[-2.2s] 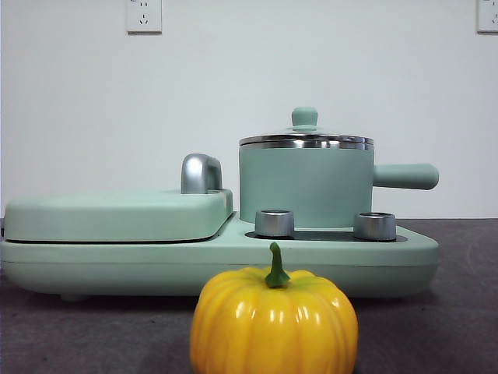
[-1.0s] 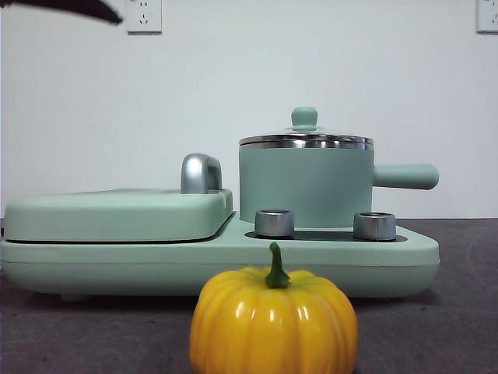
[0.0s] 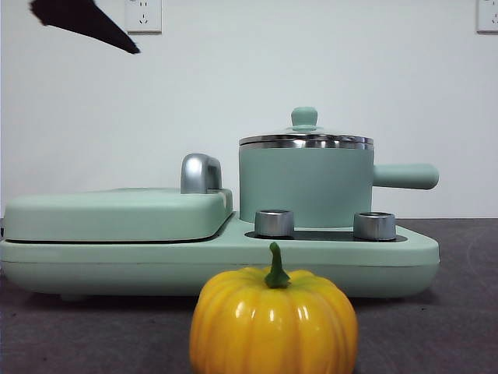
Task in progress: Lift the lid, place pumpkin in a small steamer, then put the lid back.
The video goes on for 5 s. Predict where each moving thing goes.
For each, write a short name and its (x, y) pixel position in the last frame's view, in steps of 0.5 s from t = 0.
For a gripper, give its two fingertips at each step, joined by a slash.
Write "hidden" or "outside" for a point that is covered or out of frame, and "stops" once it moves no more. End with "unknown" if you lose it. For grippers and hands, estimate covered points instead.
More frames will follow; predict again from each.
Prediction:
glass lid with green knob: (306, 131) (306, 131) (306, 131) (306, 131) (306, 130) (303, 122) (250, 96) (174, 108) (160, 109) (159, 109) (153, 109)
yellow pumpkin: (274, 325) (274, 325) (274, 325) (274, 325) (274, 325) (274, 325) (274, 325) (274, 325) (272, 327) (301, 307) (310, 97)
left gripper: (139, 52)/(183, 0) (196, 70)/(251, 15) (244, 95)/(303, 59) (283, 122)/(340, 100) (292, 124)/(320, 121) (289, 112)/(316, 107) (239, 82)/(263, 79) (166, 96)/(188, 95) (153, 97)/(174, 97) (152, 97)/(174, 97) (145, 97)/(167, 97)
right gripper: outside outside outside outside outside outside (360, 5)/(407, 51) (229, 144)/(334, 206) (179, 368)/(315, 308) (240, 369)/(346, 311) (272, 118)/(340, 117)

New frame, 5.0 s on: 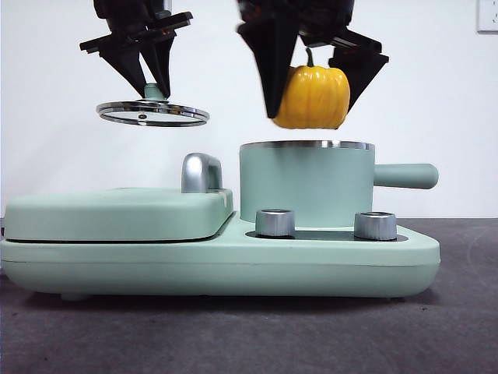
glass lid with green knob: (153, 109) (151, 109) (148, 110) (148, 110) (148, 110) (153, 110) (191, 106) (274, 95) (304, 109) (313, 126) (312, 131)
yellow pumpkin: (310, 96) (305, 134) (302, 162) (301, 175) hidden hidden hidden hidden hidden hidden hidden
left gripper: (145, 97)/(167, 97) (143, 98)/(166, 98) (141, 98)/(163, 98) (140, 98)/(163, 98) (140, 98)/(163, 98) (145, 98)/(168, 98) (181, 94)/(204, 93) (261, 82)/(287, 78) (291, 97)/(317, 92) (299, 117)/(326, 113) (298, 124)/(324, 119)
right gripper: (272, 117)/(341, 115) (272, 151)/(329, 148) (271, 176)/(327, 174) (269, 187)/(328, 186) (263, 173)/(332, 175) (262, 105)/(324, 116) outside outside outside outside outside

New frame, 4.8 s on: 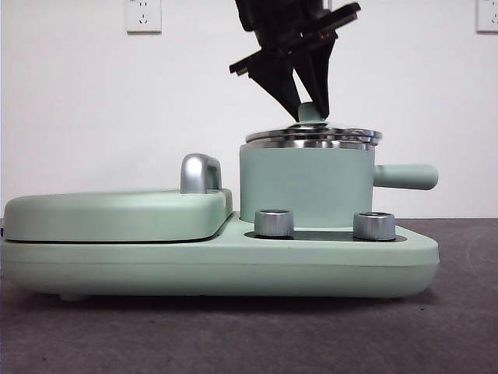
glass lid with green knob: (314, 130) (310, 132) (307, 132) (306, 132) (303, 126) (295, 111) (302, 127) (305, 130) stops
left gripper: (300, 122)/(326, 118) (296, 126)/(322, 122) (294, 126)/(320, 122) (293, 126)/(319, 121) (290, 119)/(316, 113) (281, 101)/(308, 96) (289, 119)/(316, 116) (292, 124)/(319, 120) (277, 115)/(333, 97) outside outside

